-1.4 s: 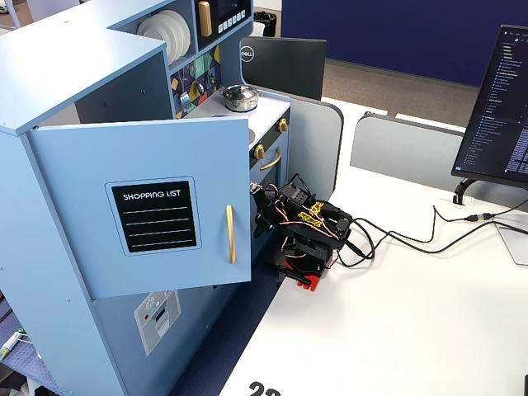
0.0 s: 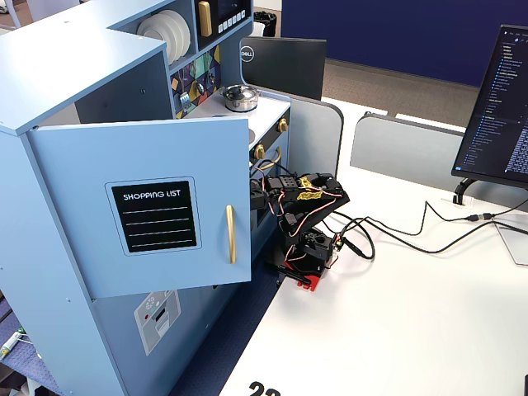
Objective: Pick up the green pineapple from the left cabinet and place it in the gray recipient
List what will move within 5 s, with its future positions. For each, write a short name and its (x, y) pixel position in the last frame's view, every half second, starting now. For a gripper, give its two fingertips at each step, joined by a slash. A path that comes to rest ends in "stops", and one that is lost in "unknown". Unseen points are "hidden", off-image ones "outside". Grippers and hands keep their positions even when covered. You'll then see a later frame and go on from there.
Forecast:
black robot gripper: (223, 224)/(223, 214) (212, 223)/(212, 210) (200, 223)/(200, 208) (189, 222)/(189, 210) (189, 220)/(189, 214) (208, 226)/(208, 219) (214, 214)/(215, 206) (209, 191)/(214, 181) (205, 168)/(212, 157) (217, 178)/(224, 169) (240, 210)/(244, 206)

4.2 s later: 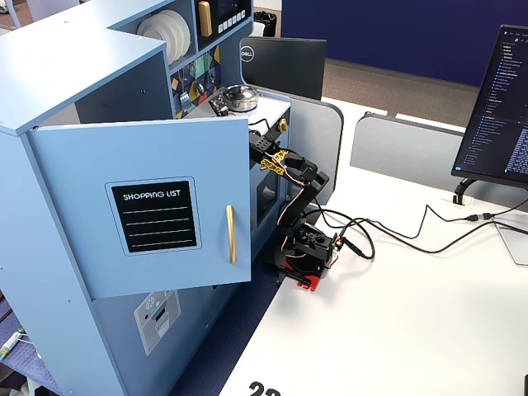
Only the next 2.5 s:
black robot gripper: (203, 158)/(211, 147) (226, 190)/(232, 184) (248, 221)/(251, 218) (257, 239)/(259, 237) stops

